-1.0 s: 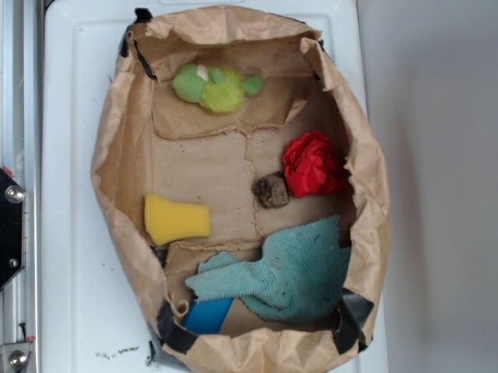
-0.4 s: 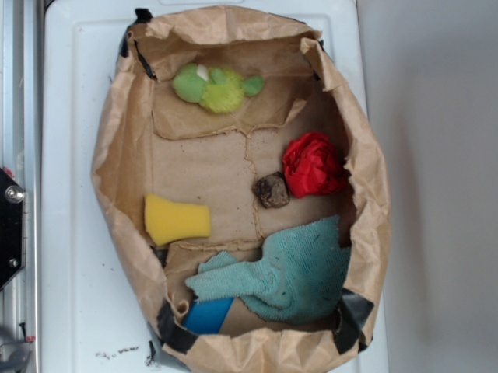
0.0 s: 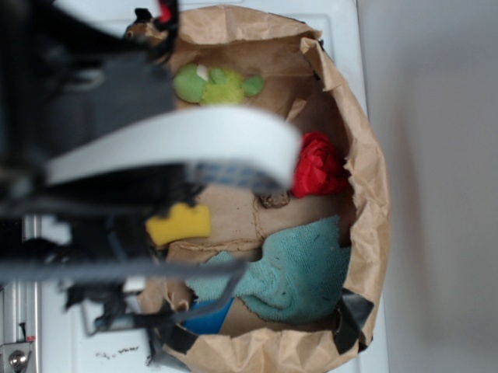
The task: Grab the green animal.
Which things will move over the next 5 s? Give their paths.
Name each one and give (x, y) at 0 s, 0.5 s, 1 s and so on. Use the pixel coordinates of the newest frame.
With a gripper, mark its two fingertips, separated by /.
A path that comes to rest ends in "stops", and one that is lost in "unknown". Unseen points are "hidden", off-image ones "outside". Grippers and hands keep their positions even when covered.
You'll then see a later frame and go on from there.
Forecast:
robot's right gripper: (136, 138)/(137, 248) (238, 120)/(227, 213) (270, 97)/(264, 182) (262, 101)/(249, 179) (251, 102)/(237, 177) (251, 101)/(238, 176) (263, 91)/(255, 159) (263, 92)/(255, 160) (243, 77)/(232, 148) (247, 33)/(241, 108) (241, 35)/(234, 105)

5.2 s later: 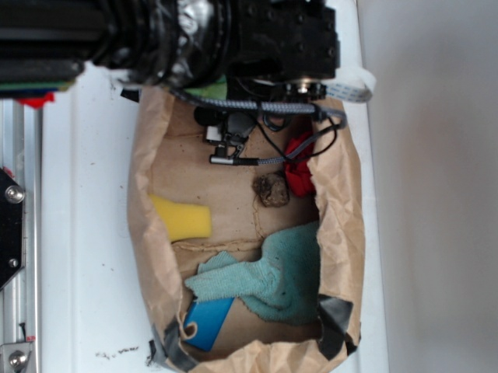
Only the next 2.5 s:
green plush animal: (216, 89) (216, 91) (215, 96) (210, 103) (185, 110) (173, 122)
robot's right gripper: (237, 38)/(230, 107) (212, 58)/(203, 122) (233, 71)/(227, 125) (231, 83)/(226, 121) (217, 94)/(209, 137) (214, 131)/(207, 181)

